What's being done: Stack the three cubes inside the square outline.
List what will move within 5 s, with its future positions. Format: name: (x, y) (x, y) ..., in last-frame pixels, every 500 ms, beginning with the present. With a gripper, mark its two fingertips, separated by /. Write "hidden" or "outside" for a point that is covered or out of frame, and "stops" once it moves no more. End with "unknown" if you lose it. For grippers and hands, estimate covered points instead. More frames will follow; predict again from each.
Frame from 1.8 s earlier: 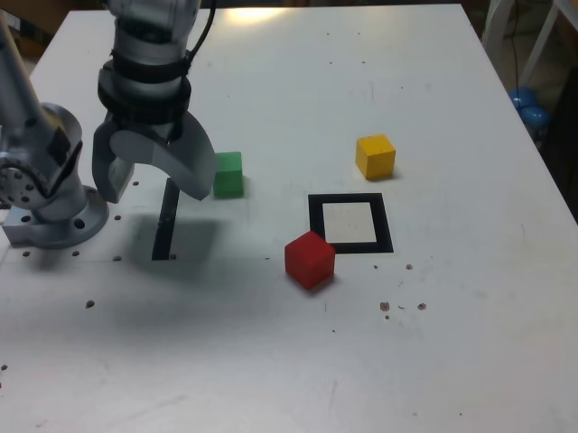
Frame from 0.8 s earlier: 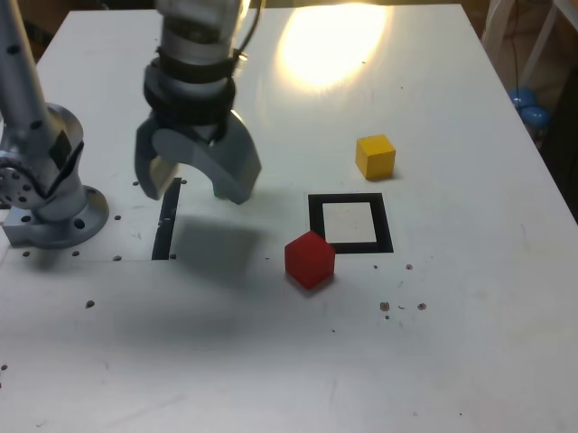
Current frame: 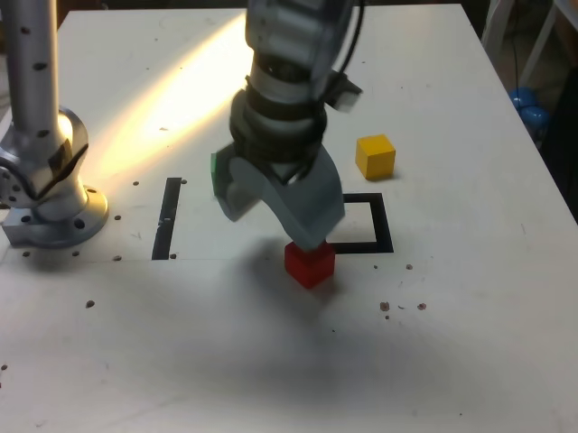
red cube: (310, 260) (310, 260) (310, 260) (318, 245) (328, 226) (338, 213) (347, 211) stops
gripper: (317, 260)/(252, 211) (335, 299)/(277, 246) (314, 281)/(289, 259) (314, 279)/(291, 258) (335, 249)/(307, 235) (353, 224)/(324, 217) (394, 231)/(328, 215) (394, 211)/(319, 195) (402, 158)/(328, 146) (408, 160)/(342, 150) (394, 167)/(347, 160)

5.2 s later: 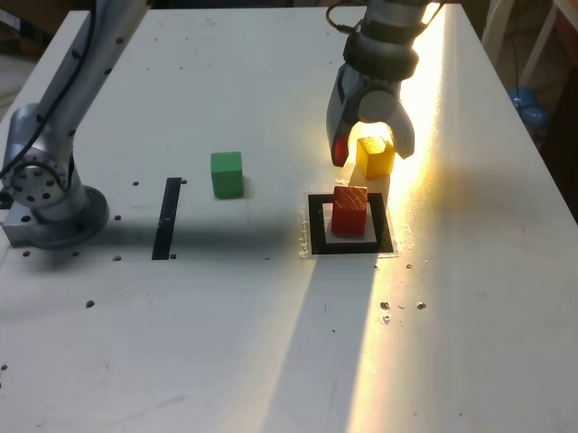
yellow cube: (376, 156) (366, 155) (353, 137) (340, 148) (345, 174) (357, 183) stops
gripper: (380, 170)/(346, 164) (372, 171)/(348, 167) (364, 153)/(339, 150) (354, 162)/(326, 157) (360, 189)/(330, 184) (412, 200)/(331, 184) (388, 179)/(306, 165) (287, 169)/(208, 156) (260, 188)/(186, 176) (250, 187)/(198, 178) (234, 185)/(209, 181)

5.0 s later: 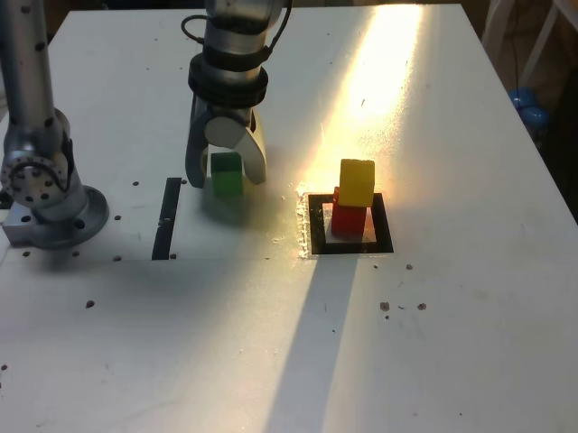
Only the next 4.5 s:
green cube: (227, 174) (222, 172) (271, 152) (320, 131) (349, 144) (360, 155) stops
gripper: (234, 185)/(209, 181) (235, 184)/(210, 180) (276, 137)/(249, 133) (337, 135)/(308, 130) (366, 158)/(337, 151) (421, 168)/(336, 150) (398, 145)/(311, 129) (282, 142)/(197, 124) (219, 195)/(138, 176) (204, 226)/(126, 207)

